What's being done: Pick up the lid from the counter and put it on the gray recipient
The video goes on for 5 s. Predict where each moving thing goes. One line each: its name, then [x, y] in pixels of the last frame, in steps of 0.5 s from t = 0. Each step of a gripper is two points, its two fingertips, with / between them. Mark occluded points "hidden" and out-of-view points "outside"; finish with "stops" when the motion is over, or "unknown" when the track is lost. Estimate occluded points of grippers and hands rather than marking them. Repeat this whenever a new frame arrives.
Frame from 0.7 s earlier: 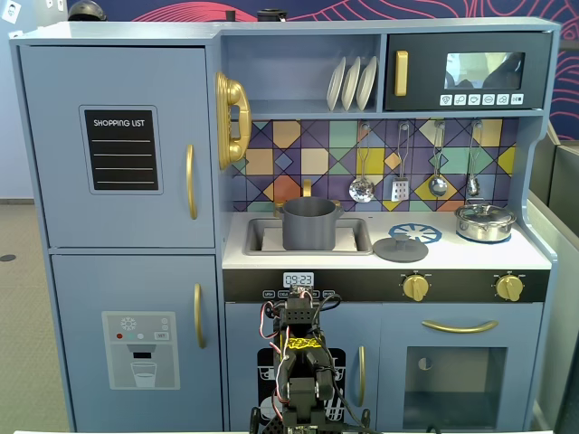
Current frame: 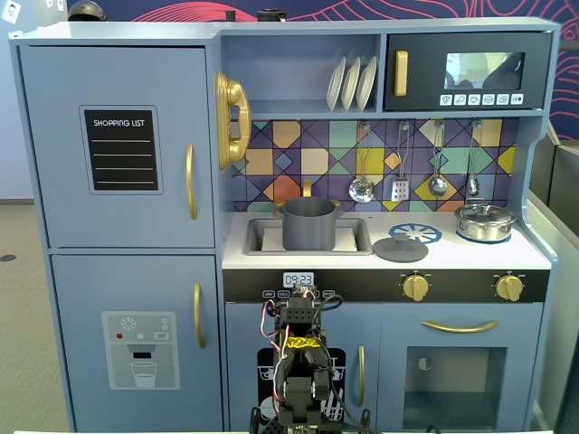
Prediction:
gray pot lid: [401, 249] [401, 249] [401, 249] [401, 249] [401, 249] [401, 249] [401, 249] [403, 248] [405, 247] [393, 216] [351, 201]
black robot gripper: [302, 305]/[308, 305] [337, 276]/[346, 277] [368, 252]/[380, 255] [381, 249]/[395, 252] [389, 243]/[404, 247] [391, 241]/[409, 244] [394, 239]/[413, 243] [398, 238]/[416, 241] [401, 237]/[411, 239] [389, 206]/[398, 208] [346, 191]/[356, 192]

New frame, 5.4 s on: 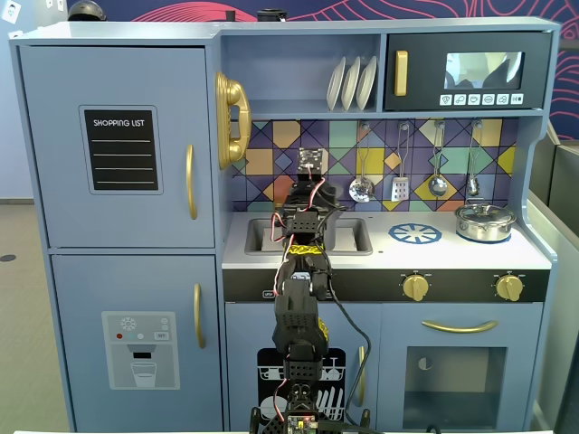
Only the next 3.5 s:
black robot gripper: [308, 184]/[317, 184] [306, 190]/[321, 191] [304, 198]/[321, 199] [302, 207]/[315, 208] [299, 217]/[310, 217] [299, 239]/[307, 239] [301, 280]/[308, 280] [302, 305]/[308, 305]

